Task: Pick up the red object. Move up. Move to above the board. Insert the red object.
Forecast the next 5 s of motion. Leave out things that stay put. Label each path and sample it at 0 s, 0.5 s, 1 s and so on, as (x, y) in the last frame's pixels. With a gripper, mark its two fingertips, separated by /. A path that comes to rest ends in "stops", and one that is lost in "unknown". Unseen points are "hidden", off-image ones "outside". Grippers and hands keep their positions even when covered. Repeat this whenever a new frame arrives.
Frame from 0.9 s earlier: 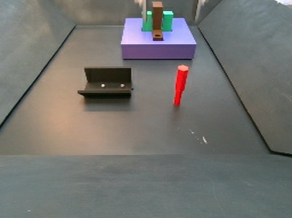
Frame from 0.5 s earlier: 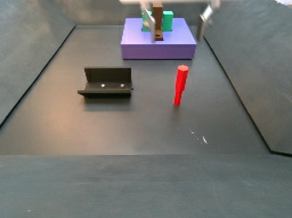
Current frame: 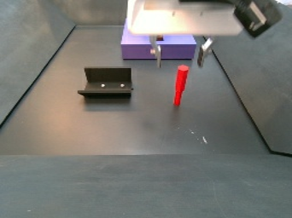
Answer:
red peg: (181, 85) (181, 85) (182, 86) (183, 84) (182, 81) (184, 72) (195, 20) (190, 2) hidden hidden hidden
gripper: (159, 66)/(197, 66) (161, 81)/(198, 82) (172, 82)/(189, 82) (174, 85)/(191, 85) (176, 84)/(193, 84) (173, 69)/(191, 69) (184, 8)/(207, 9) outside outside outside outside

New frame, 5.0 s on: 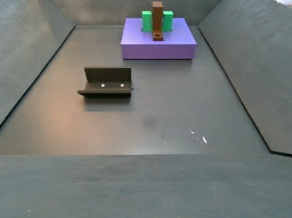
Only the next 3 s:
red peg: hidden (157, 0) (159, 4) (158, 12) (159, 18) (160, 21) (159, 26)
gripper: outside outside outside (151, 7)/(164, 8) (151, 13)/(164, 15) (154, 15)/(166, 16) (152, 25)/(164, 26)

